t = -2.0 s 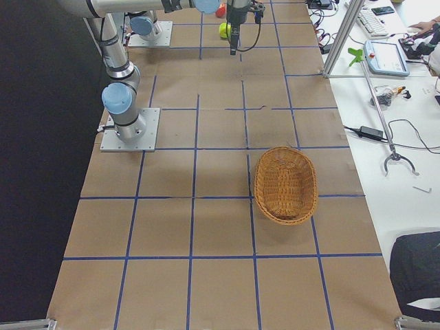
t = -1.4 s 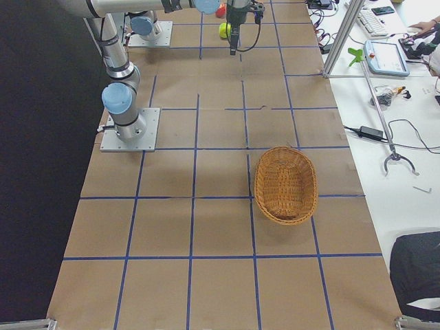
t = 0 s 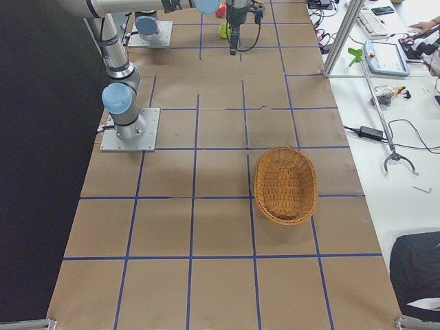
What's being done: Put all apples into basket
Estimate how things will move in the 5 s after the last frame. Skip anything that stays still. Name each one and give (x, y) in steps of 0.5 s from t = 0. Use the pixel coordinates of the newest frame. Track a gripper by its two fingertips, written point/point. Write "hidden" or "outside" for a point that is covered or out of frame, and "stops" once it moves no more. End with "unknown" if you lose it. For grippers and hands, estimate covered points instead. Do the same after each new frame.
green apple: (225, 30) (225, 30) (225, 30) (227, 31) (236, 34) (245, 37) (247, 50) (248, 65) (249, 70) stops
robot's left gripper: (230, 20)/(230, 28) (227, 21)/(228, 30) (225, 23)/(226, 32) (223, 26)/(225, 34) (231, 21)/(232, 28) (244, 30)/(243, 36) (250, 58)/(247, 65) (249, 64)/(246, 71) (255, 51)/(253, 61) (256, 7)/(257, 15) outside
robot's right gripper: (234, 41)/(233, 55) (234, 41)/(233, 55) (234, 41)/(233, 55) (234, 41)/(233, 55) (234, 41)/(233, 55) (234, 41)/(233, 55) (234, 41)/(233, 55) (234, 41)/(233, 55) (235, 42)/(233, 56) (248, 46)/(245, 58) (258, 48)/(254, 58)

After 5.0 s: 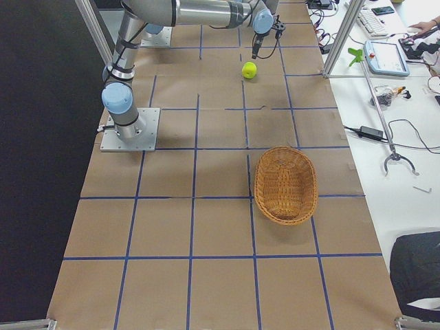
green apple: (249, 70) (249, 70) (254, 74) (260, 78) (265, 81) (272, 118) (279, 165) (281, 178) (283, 191) (284, 202) (284, 202)
red apple: hidden (220, 9) (220, 8) (221, 7) (221, 6) (224, 18) (228, 35) (234, 48) (241, 61) (246, 72) (246, 72)
robot's left gripper: outside outside/(225, 1) (221, 2)/(220, 8) (221, 4)/(220, 11) (221, 4)/(221, 10) (228, 2)/(228, 8) (229, 30)/(228, 36) (242, 55)/(240, 62) (247, 66)/(244, 73) (249, 57)/(247, 66) (256, 13)/(254, 21)
robot's right gripper: (258, 48)/(253, 58) (255, 55)/(251, 65) (252, 63)/(248, 72) (252, 65)/(249, 73) (264, 72)/(263, 81) (275, 108)/(277, 120) (278, 159)/(282, 172) (280, 189)/(285, 204) (281, 192)/(287, 210) (280, 172)/(285, 192) (275, 113)/(278, 129)

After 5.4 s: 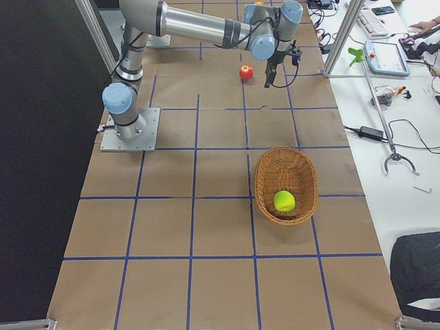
red apple: (246, 72) (246, 72) (246, 72) (246, 72) (257, 77) (271, 108) (284, 148) (282, 160) (279, 173) (278, 183) (278, 183)
yellow-red apple: (258, 8) (258, 8) (258, 8) (258, 8) (258, 8) (258, 11) (257, 16) (254, 34) (251, 52) (248, 67) (249, 68)
robot's left gripper: outside outside/(258, 2) outside/(261, 6) (258, 3)/(257, 9) (258, 5)/(258, 10) (261, 1)/(261, 6) (258, 12)/(257, 18) (246, 46)/(245, 51) (248, 60)/(247, 65) (250, 61)/(249, 67) (256, 39)/(255, 47)
robot's right gripper: (267, 74)/(266, 87) (255, 55)/(255, 68) (245, 62)/(246, 75) (243, 64)/(244, 78) (253, 67)/(253, 79) (271, 91)/(271, 102) (280, 139)/(284, 153) (275, 171)/(281, 186) (273, 173)/(280, 191) (273, 147)/(278, 166) (266, 97)/(266, 112)

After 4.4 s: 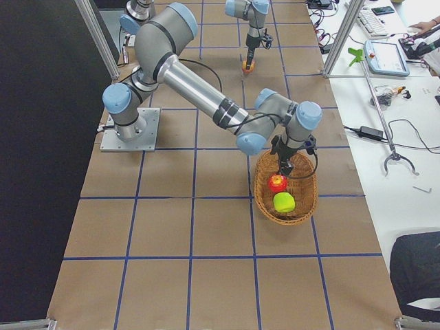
yellow-red apple: (248, 67) (249, 68) (249, 69) (249, 69) (249, 69) (249, 69) (257, 84) (266, 102) (274, 120) (274, 137) (273, 155)
robot's left gripper: (249, 63)/(247, 68) (255, 45)/(253, 53) (250, 4)/(252, 11) outside outside stops
robot's right gripper: (272, 156)/(278, 175) (268, 105)/(269, 120) (261, 71)/(257, 83) (256, 54)/(251, 64) (254, 58)/(249, 67) (252, 62)/(248, 72) (253, 64)/(250, 70) (268, 73)/(267, 81) (275, 114)/(278, 125) (278, 156)/(284, 167) (272, 163)/(276, 175)

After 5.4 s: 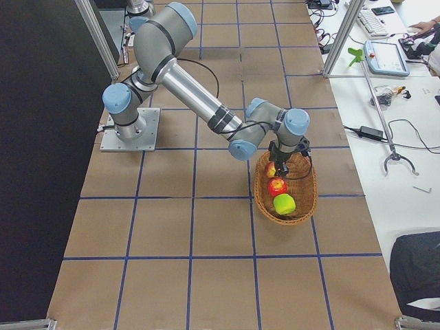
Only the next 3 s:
robot's right gripper: (271, 161)/(276, 175) (270, 132)/(276, 150) (254, 75)/(253, 91) (240, 37)/(237, 50) (235, 30)/(233, 43) (232, 27)/(233, 40) (232, 27)/(235, 40)

